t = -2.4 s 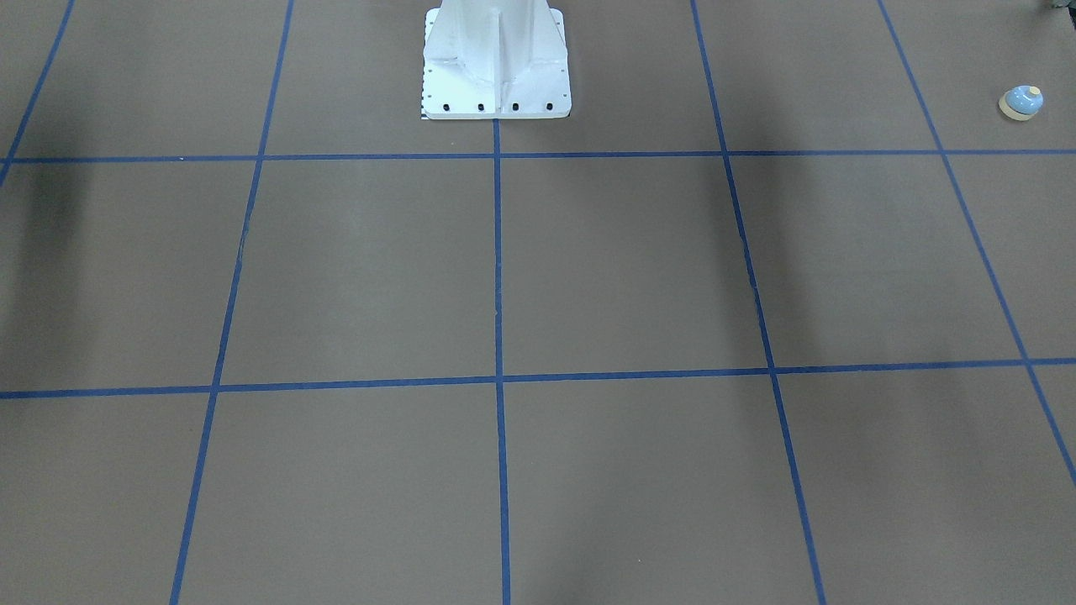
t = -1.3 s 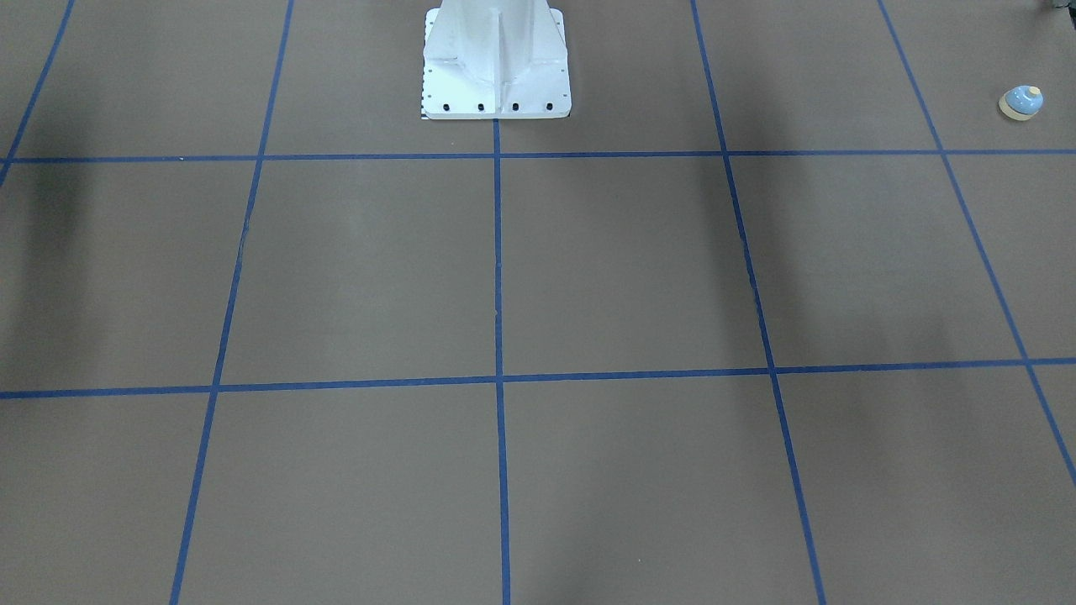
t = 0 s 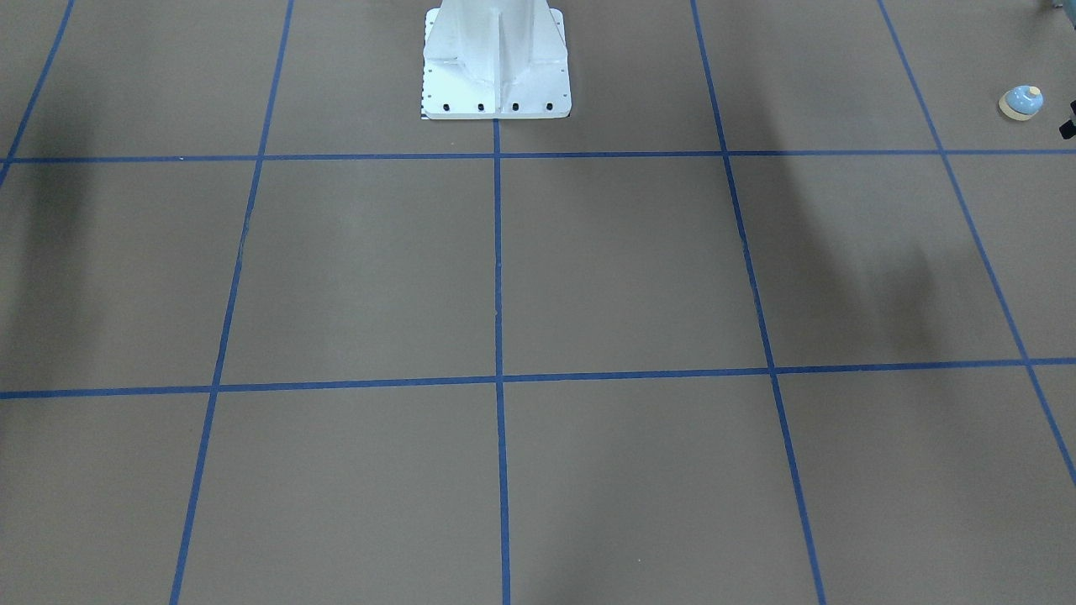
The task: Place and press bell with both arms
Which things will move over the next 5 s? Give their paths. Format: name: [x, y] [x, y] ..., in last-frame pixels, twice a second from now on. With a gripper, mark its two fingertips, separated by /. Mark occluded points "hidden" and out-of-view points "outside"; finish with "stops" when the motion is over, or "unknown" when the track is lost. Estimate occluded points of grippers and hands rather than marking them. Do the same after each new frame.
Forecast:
robot's left gripper: outside/[1066, 135] outside/[1046, 111] [1065, 81]/[1026, 88] [1047, 69]/[1013, 77] [1040, 85]/[1010, 91] [1053, 93]/[1018, 97] [1049, 100]/[1013, 103] [1044, 101]/[1008, 104] stops

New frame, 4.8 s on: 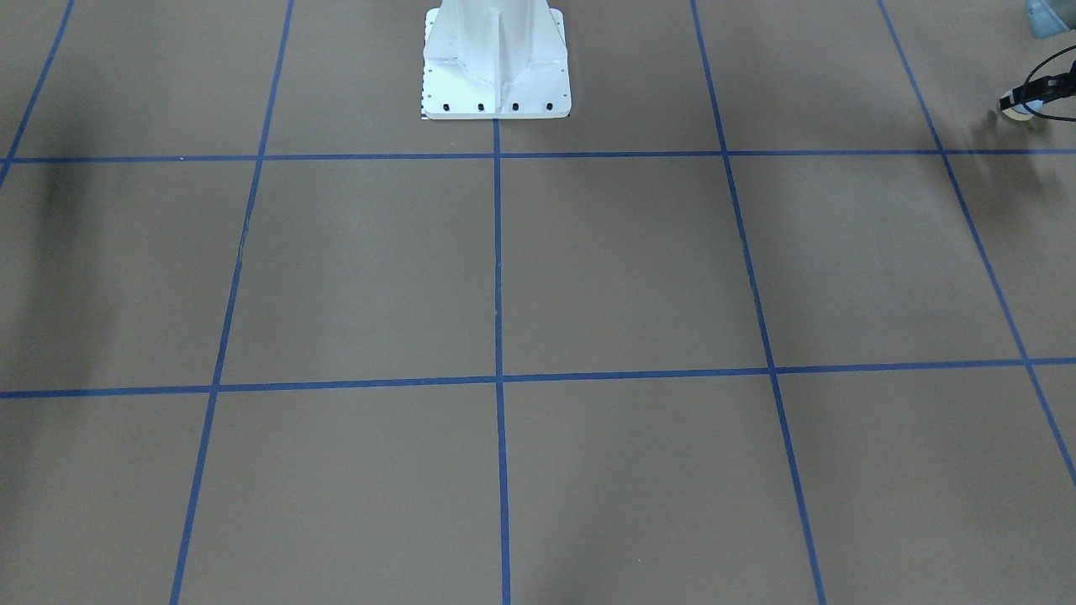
small blue bell: [1020, 102] [1013, 108] [1006, 114] [999, 120] [895, 158] [782, 199] [674, 238] [606, 258] [538, 279] hidden hidden
robot's left gripper: [1040, 99]/[1004, 103] [1037, 99]/[1005, 103] [1025, 113]/[999, 115] [1010, 119]/[982, 121] [985, 158]/[953, 161] [864, 207]/[828, 212] [677, 230]/[635, 237] [564, 254]/[522, 261] [528, 274]/[488, 280] stops

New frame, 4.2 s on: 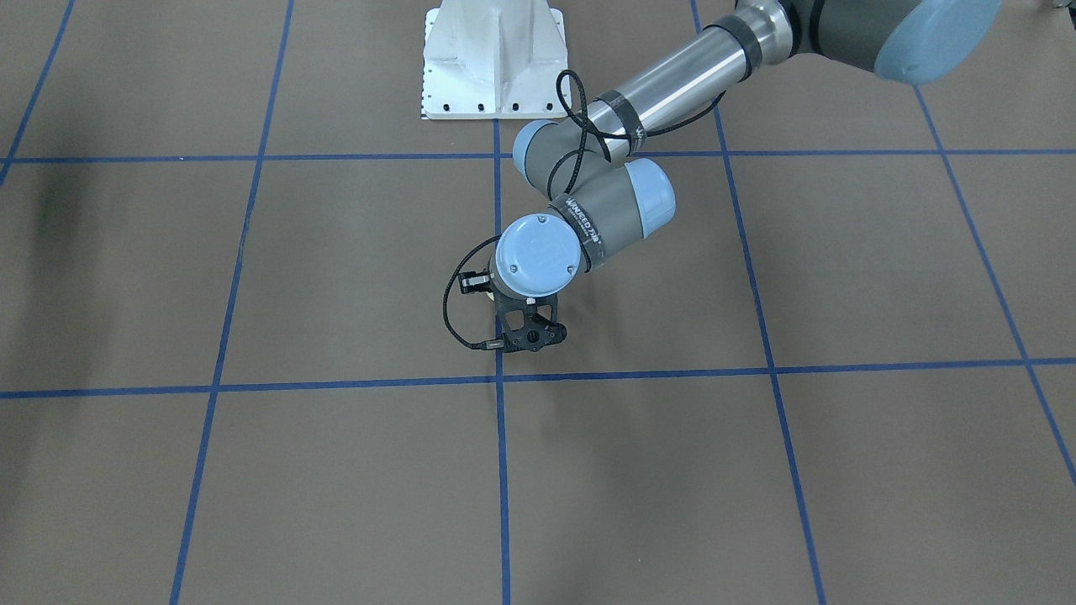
robot's left gripper: [525, 274]/[485, 280] [522, 276]/[482, 281] [520, 276]/[481, 281] [518, 273]/[479, 278] [518, 272]/[475, 277] [517, 271]/[465, 278] [563, 261]/[509, 268] [715, 230]/[662, 232] [783, 214]/[731, 212] stops
robot's right gripper: outside outside outside outside outside outside [110, 285]/[38, 295] [373, 272]/[308, 272] [482, 276]/[451, 272] [478, 274]/[478, 274] [481, 271]/[481, 271]

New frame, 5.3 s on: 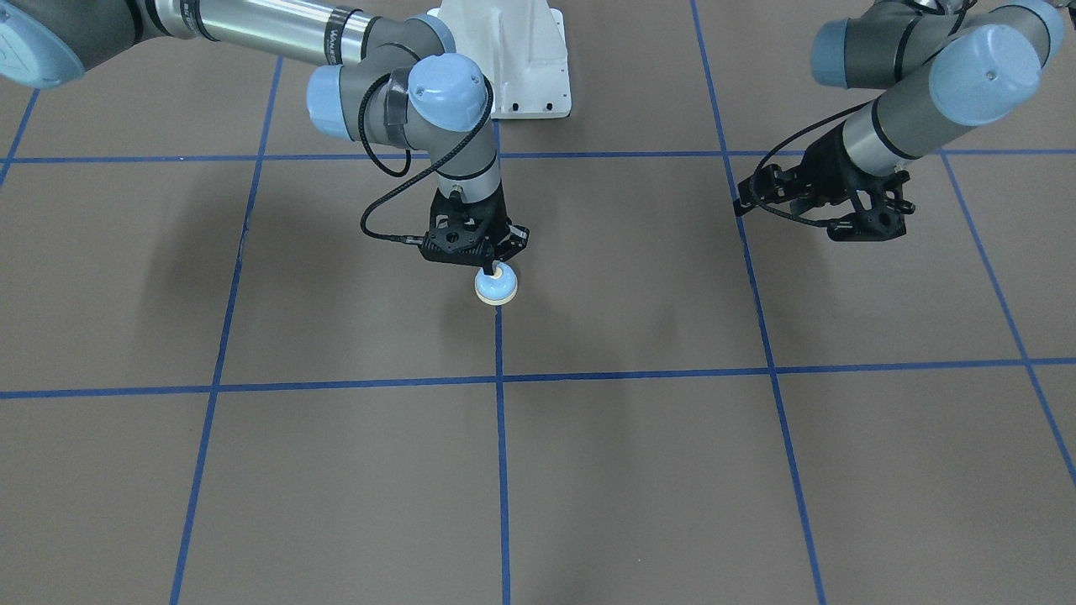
robot's left gripper: [789, 210]/[737, 209] [788, 210]/[737, 209] [791, 211]/[738, 209] [856, 221]/[803, 214] [986, 211]/[930, 195] [1074, 196]/[1012, 180] outside/[1054, 174] outside/[1066, 178] outside/[1071, 179] outside/[1074, 177] outside
robot's right gripper: [486, 275]/[486, 275] [498, 268]/[498, 268] [451, 254]/[451, 254] [284, 267]/[284, 267] [41, 255]/[27, 256] outside outside outside outside stops

